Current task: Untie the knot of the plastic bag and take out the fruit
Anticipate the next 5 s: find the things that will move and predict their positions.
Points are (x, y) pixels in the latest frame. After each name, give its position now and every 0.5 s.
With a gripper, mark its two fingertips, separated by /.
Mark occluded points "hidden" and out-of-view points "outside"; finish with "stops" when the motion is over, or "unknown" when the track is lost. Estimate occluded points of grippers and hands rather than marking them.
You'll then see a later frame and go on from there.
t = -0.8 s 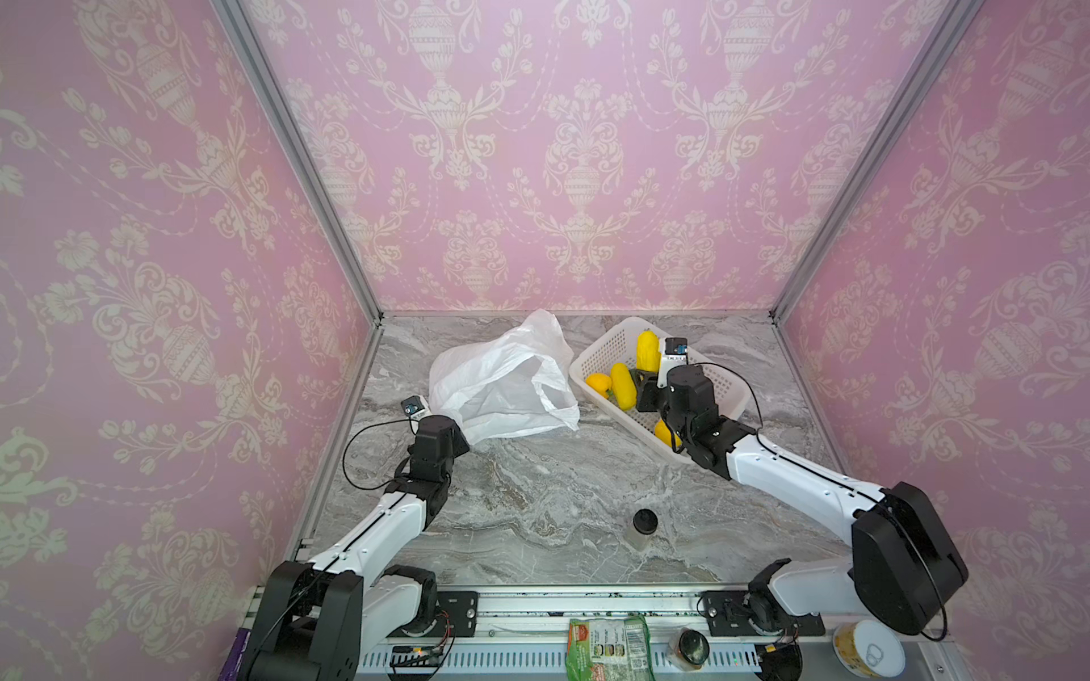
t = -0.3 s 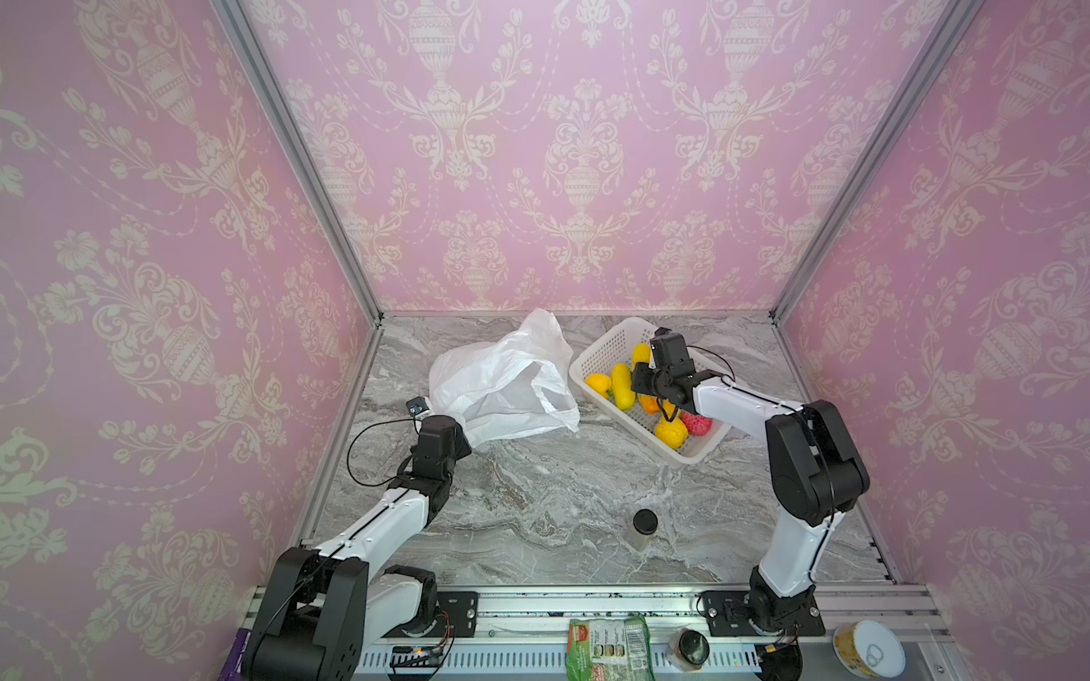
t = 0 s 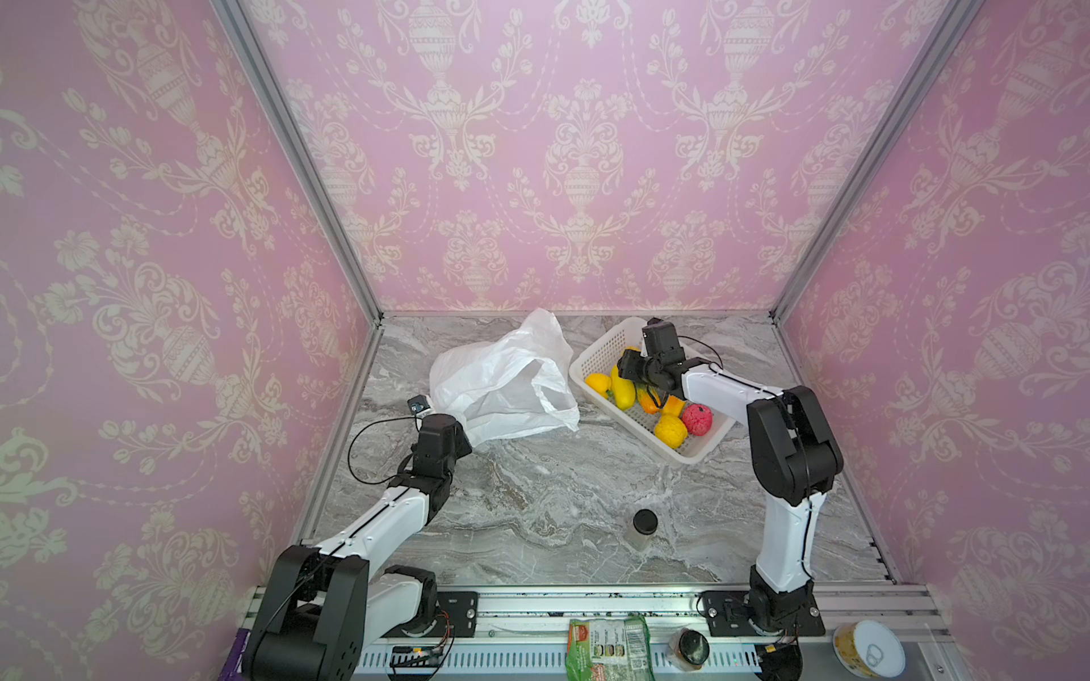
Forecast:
white plastic bag: (506, 383) (508, 381) (518, 359) (519, 363) (507, 375) (501, 381) (514, 362) (516, 357) (514, 359) (510, 358) (514, 350)
robot's left gripper: (446, 428)/(447, 428) (453, 425)/(454, 425) (470, 386)/(471, 386) (456, 399)/(495, 386) (412, 384)/(457, 369) (450, 415)/(488, 399) (478, 392)/(513, 376) (459, 428)/(500, 418) (465, 437)/(506, 431) (461, 432)/(502, 427) (467, 430)/(488, 428)
robot's right gripper: (619, 363)/(639, 368) (627, 361)/(655, 368) (656, 367)/(692, 375) (662, 376)/(701, 384) (686, 348)/(727, 361) (750, 375)/(793, 398) (737, 390)/(778, 410) (600, 413)/(628, 389) (531, 442)/(545, 418) (498, 400)/(511, 384) (501, 390)/(526, 373)

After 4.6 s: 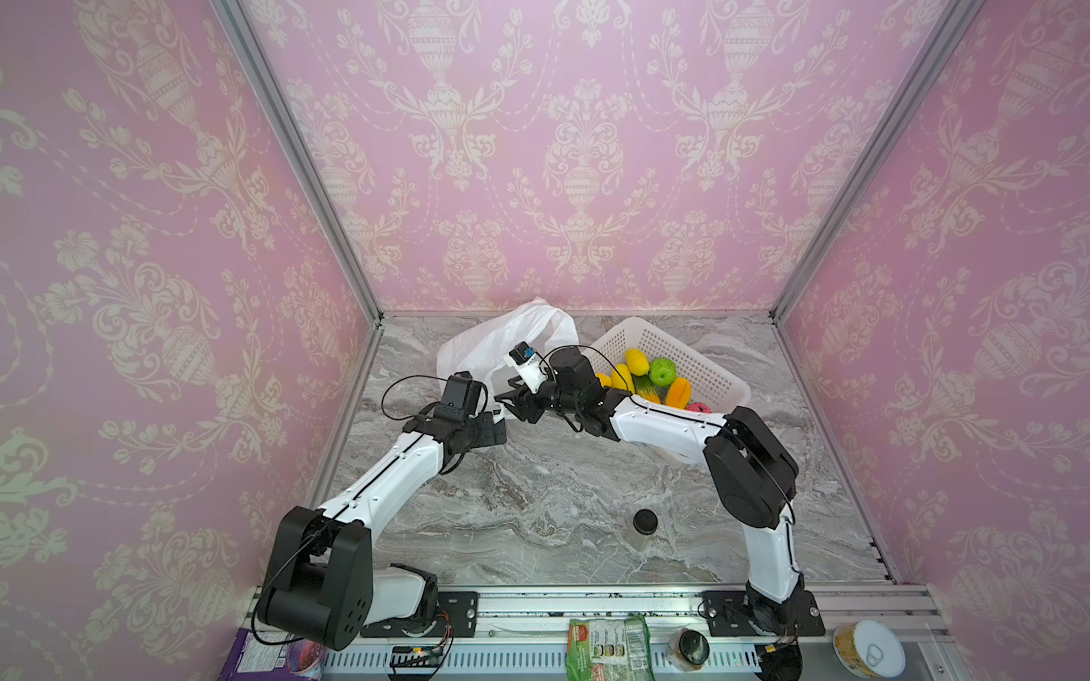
white plastic bag: (509, 358) (515, 348) (522, 339) (528, 330) (511, 343) (509, 346) (509, 346) (509, 346) (509, 346) (509, 346) (500, 343)
green-orange papaya: (647, 397) (647, 397) (647, 397) (647, 397) hidden (647, 397) (661, 405) (660, 411) (659, 412) (659, 412) (626, 410)
red fruit: (697, 417) hidden hidden hidden hidden (697, 417) (708, 424) (707, 423) (707, 422) (707, 422) (673, 420)
round yellow-orange fruit: hidden hidden hidden (671, 431) (671, 431) (671, 431) (683, 440) (684, 440) (683, 439) (683, 439) (646, 436)
robot's left gripper: (460, 431)/(501, 426) (468, 430)/(489, 428) (468, 428)/(491, 426) (461, 434)/(493, 431) (415, 416)/(460, 399) (389, 410)/(434, 392) (372, 438)/(417, 421) (386, 434)/(429, 420) (400, 422)/(442, 411) (405, 417)/(447, 408) (407, 413)/(449, 404)
robot's right gripper: (495, 398)/(508, 383) (502, 386)/(527, 369) (478, 362)/(491, 358) (523, 306)/(523, 306) (499, 363)/(518, 360) (651, 301)/(697, 304) (731, 404)/(773, 420) (729, 395)/(771, 408) (790, 388)/(831, 418) (769, 381)/(807, 405) (737, 381)/(776, 398)

